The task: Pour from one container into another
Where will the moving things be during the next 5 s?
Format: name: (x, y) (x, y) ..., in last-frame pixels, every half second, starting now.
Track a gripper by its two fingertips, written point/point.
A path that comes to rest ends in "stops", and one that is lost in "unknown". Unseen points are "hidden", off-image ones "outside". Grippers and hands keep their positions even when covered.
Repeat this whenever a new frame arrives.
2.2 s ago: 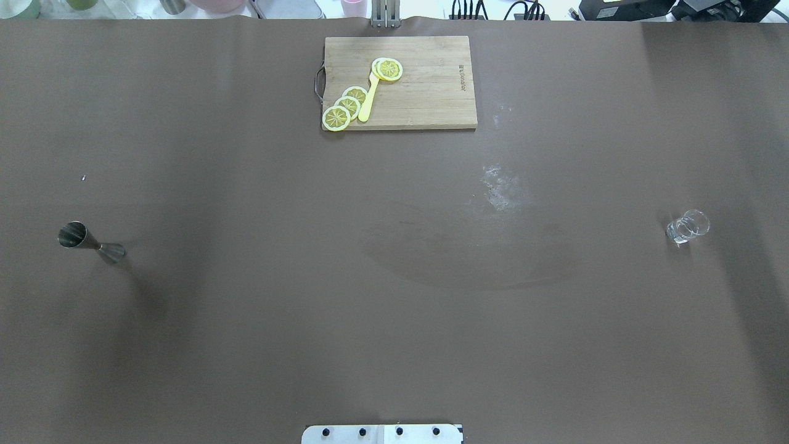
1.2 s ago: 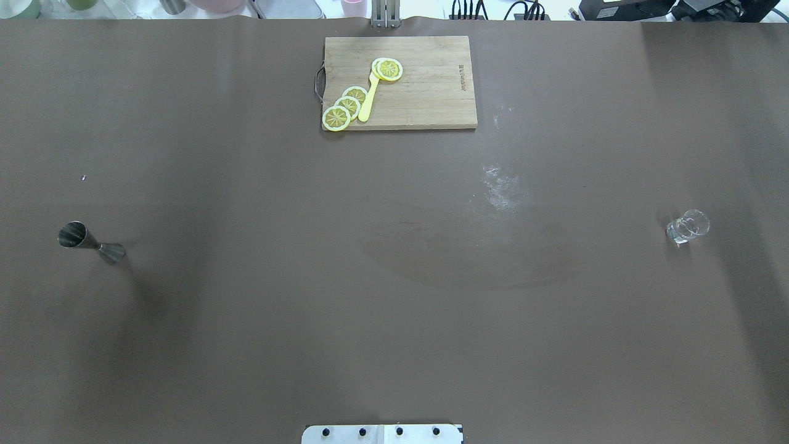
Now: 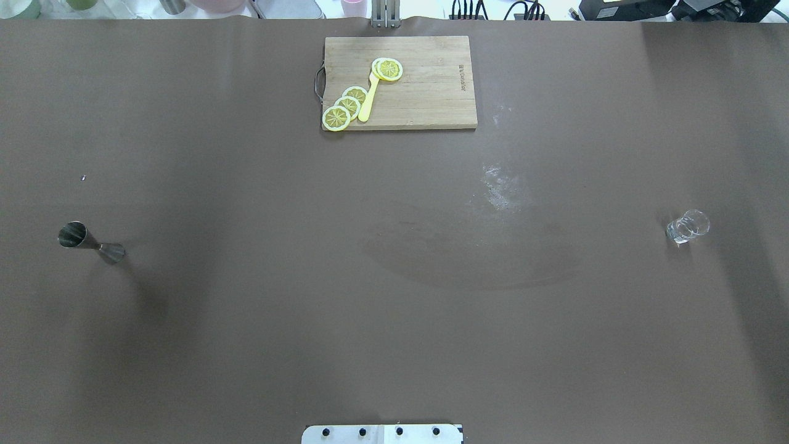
robot's left gripper: outside outside outside outside outside outside outside outside outside outside/(6, 141) outside/(28, 159)

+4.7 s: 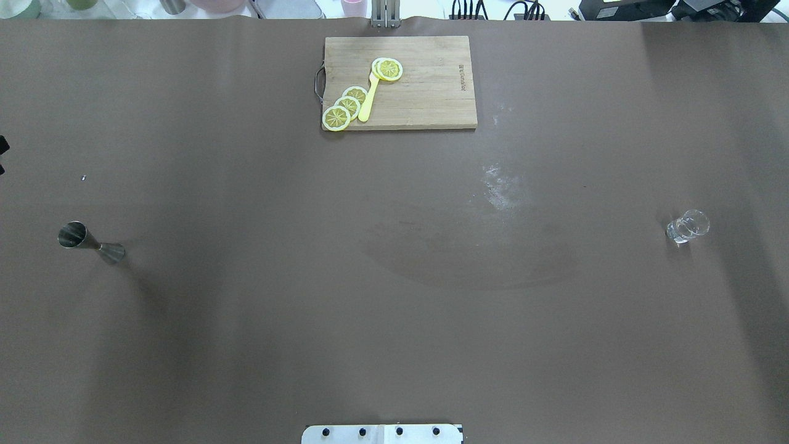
robot's left gripper: outside/(12, 147) outside/(38, 164) (13, 177)/(65, 182) (34, 194)/(85, 198) (42, 212)/(91, 216) (51, 219)/(99, 223) (62, 223)/(108, 227) (64, 227)/(110, 230) (67, 231)/(113, 235) (68, 237)/(112, 240) (70, 238)/(113, 241)
robot's right gripper: outside outside outside outside (767, 218)/(783, 203) (763, 222)/(773, 200) (757, 230)/(761, 198) (727, 226)/(728, 189) (727, 233)/(723, 194) (713, 236)/(708, 197) (703, 240)/(697, 201)

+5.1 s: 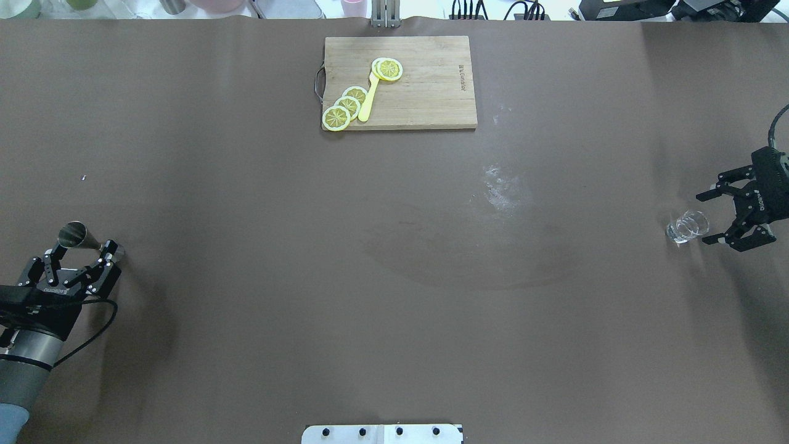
small clear glass cup: (688, 227) (688, 227) (688, 227) (688, 227) (688, 227) (688, 227) (688, 227) (688, 226) (686, 222) (683, 217) (682, 209)
robot's left gripper: (71, 238)/(115, 242) (77, 239)/(121, 243) (79, 239)/(121, 243) (84, 238)/(118, 240) (85, 238)/(117, 240) (88, 237)/(115, 239) (91, 236)/(112, 238) (94, 236)/(109, 237) (97, 236)/(107, 237) (99, 234)/(109, 235) (100, 228)/(111, 229)
robot's right gripper: (702, 240)/(697, 200) (698, 239)/(693, 199) (699, 241)/(696, 201) (704, 244)/(702, 202) (707, 245)/(706, 205) (695, 239)/(695, 199) (687, 241)/(686, 203) (680, 237)/(680, 205) (677, 233)/(677, 206) (674, 229)/(674, 206) (671, 219)/(672, 197)

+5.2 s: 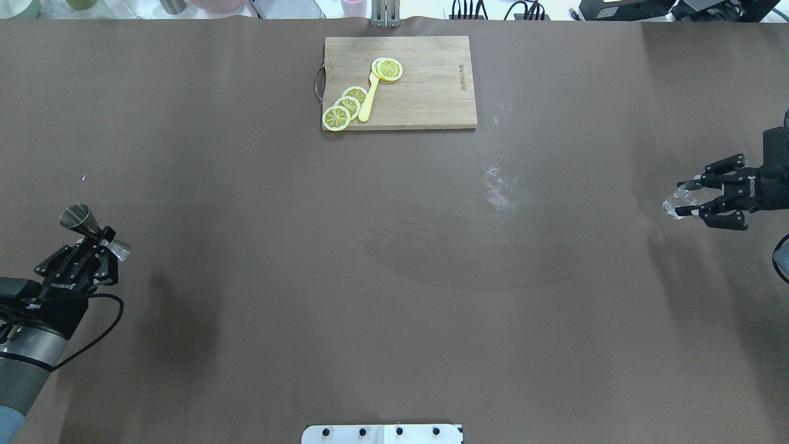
steel double-cone jigger: (95, 232) (107, 231) (123, 231) (137, 233) (177, 230) (222, 210) (270, 179) (315, 149) (352, 145) (403, 150) (435, 172)
small clear glass cup: (683, 202) (667, 174) (645, 159) (620, 159) (610, 159) (613, 157) (613, 161) (611, 166) (598, 165) (568, 167) (547, 159)
robot's left gripper: (103, 228)/(113, 228) (115, 227)/(125, 227) (132, 226)/(142, 228) (147, 229)/(157, 231) (188, 226)/(198, 231) (231, 207)/(239, 215) (275, 179)/(281, 188) (316, 154)/(321, 163) (365, 144)/(368, 153) (405, 155)/(407, 165) (436, 176)/(438, 187)
robot's right gripper: (674, 210)/(676, 188) (658, 181)/(663, 160) (636, 168)/(641, 146) (611, 170)/(616, 145) (598, 172)/(604, 147) (604, 167)/(611, 141) (599, 184)/(606, 159) (600, 178)/(609, 152) (588, 180)/(597, 153) (558, 180)/(568, 155) (537, 171)/(547, 146)

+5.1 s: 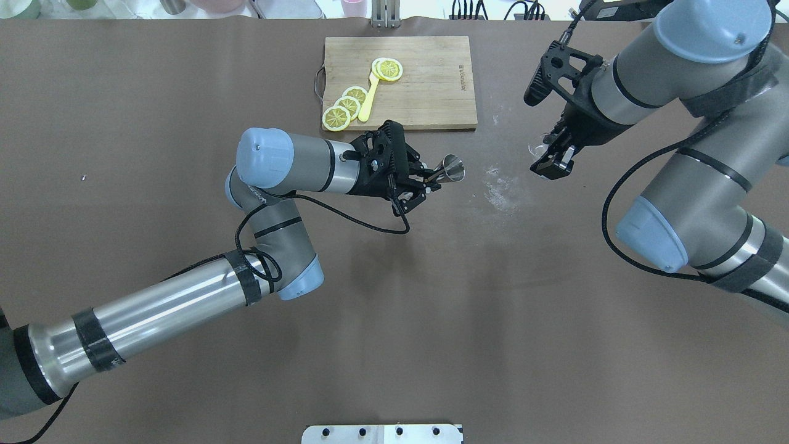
steel double-cone jigger: (440, 175) (447, 182) (448, 183) (448, 184) (448, 185) stops
small clear glass cup: (544, 158) (522, 162) (510, 165) (499, 167) (492, 173) (488, 179) (489, 182) (489, 182) (488, 181) hidden hidden
robot's left gripper: (439, 177)/(440, 188) (448, 182)/(449, 193) (448, 185)/(450, 195) (448, 185)/(450, 195) (449, 186)/(451, 196) (451, 188)/(453, 199) stops
robot's right gripper: (534, 170)/(545, 145) (512, 173)/(523, 149) (499, 177)/(509, 152) (491, 182)/(498, 156) (484, 187)/(490, 162) (479, 189)/(485, 165) (482, 194)/(488, 170) (482, 194)/(488, 170) (479, 192)/(485, 169) stops

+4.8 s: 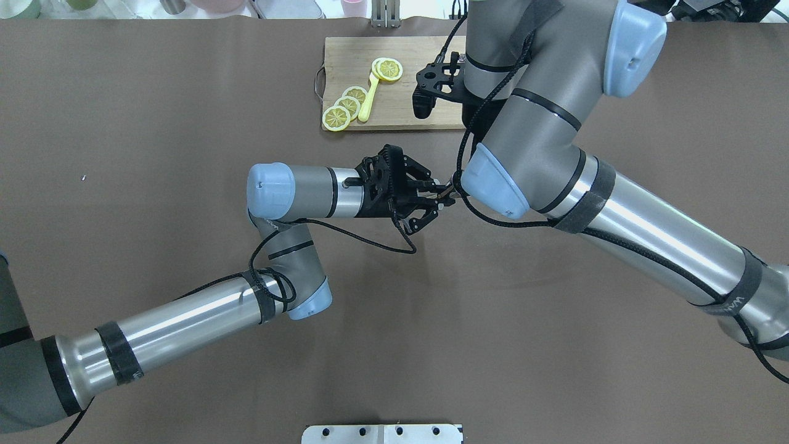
steel double-cone jigger: (450, 190) (451, 191) (451, 193) (451, 194) (452, 196) (457, 201) (459, 203) (458, 202) (457, 201) (444, 198) (418, 197)
small clear glass cup: hidden hidden hidden hidden hidden hidden hidden hidden (535, 171) (555, 169) (594, 163)
robot's left gripper: (453, 192)/(455, 203) (454, 194)/(456, 204) (455, 195)/(456, 205) (455, 196)/(456, 207) (456, 198)/(458, 209) (460, 201)/(461, 212) (461, 203)/(463, 214) (462, 203)/(464, 214) (463, 202)/(464, 213) (443, 197)/(445, 208) (399, 200)/(401, 211)
robot's right gripper: (477, 193)/(483, 171) (474, 191)/(480, 169) (480, 194)/(486, 172) (482, 195)/(488, 173) (482, 195)/(488, 173) (483, 196)/(488, 174) (488, 197)/(493, 174) (496, 200)/(501, 177) (508, 193)/(510, 169) (553, 178)/(554, 153) (606, 176)/(606, 151)

